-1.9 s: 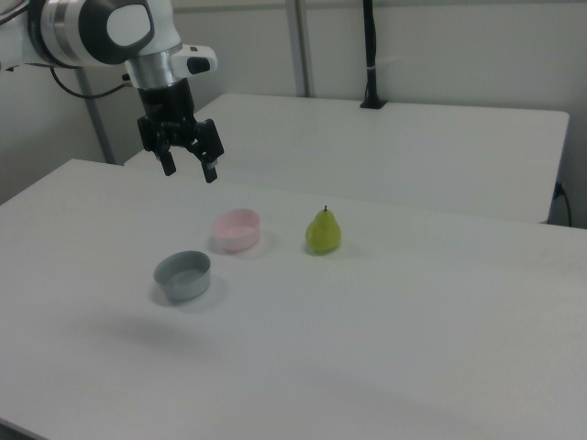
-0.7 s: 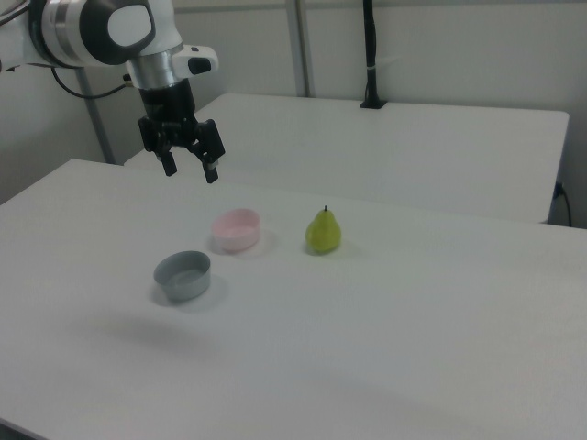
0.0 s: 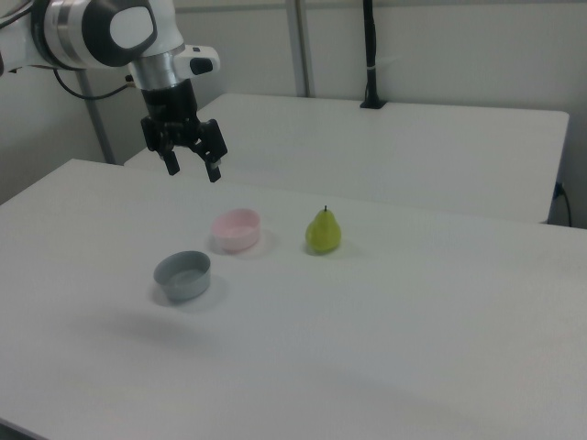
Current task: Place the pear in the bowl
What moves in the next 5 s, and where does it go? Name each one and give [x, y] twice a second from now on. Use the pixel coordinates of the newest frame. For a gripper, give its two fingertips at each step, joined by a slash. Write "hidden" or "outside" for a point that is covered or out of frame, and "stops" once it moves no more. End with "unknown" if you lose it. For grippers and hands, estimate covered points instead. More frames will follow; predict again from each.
green pear: [323, 232] [323, 232] [323, 232] [323, 232] [323, 232] [324, 233] [325, 233] [325, 231] [324, 214] [321, 193] [288, 185]
gripper: [216, 179]/[178, 173] [241, 176]/[204, 170] [286, 198]/[251, 193] [313, 214]/[279, 208] [328, 224]/[295, 218] [339, 231]/[306, 224] [339, 230]/[313, 225] [338, 230]/[314, 225] [339, 206]/[314, 202] [335, 191]/[310, 188] [318, 182]/[292, 178]

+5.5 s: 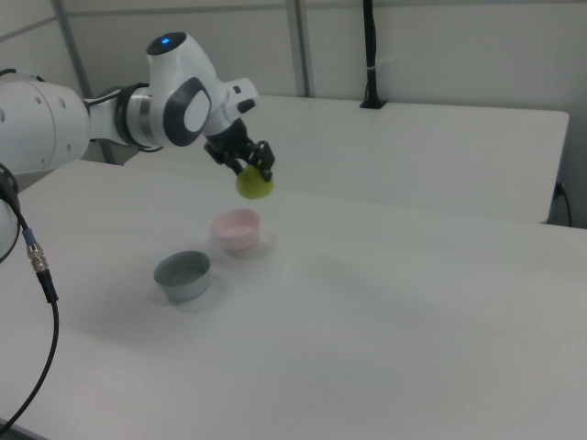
green pear: [254, 179] [236, 190] [228, 199] [231, 205] [233, 213] [235, 220] [236, 225] stops
gripper: [270, 178]/[245, 175] [237, 182]/[213, 179] [242, 201]/[218, 197] [244, 203]/[220, 200] [247, 212]/[223, 209] [247, 216]/[223, 214] [250, 216]/[218, 213] [250, 210]/[218, 207] [246, 194]/[213, 191] [234, 180]/[201, 177] [215, 179]/[181, 176]

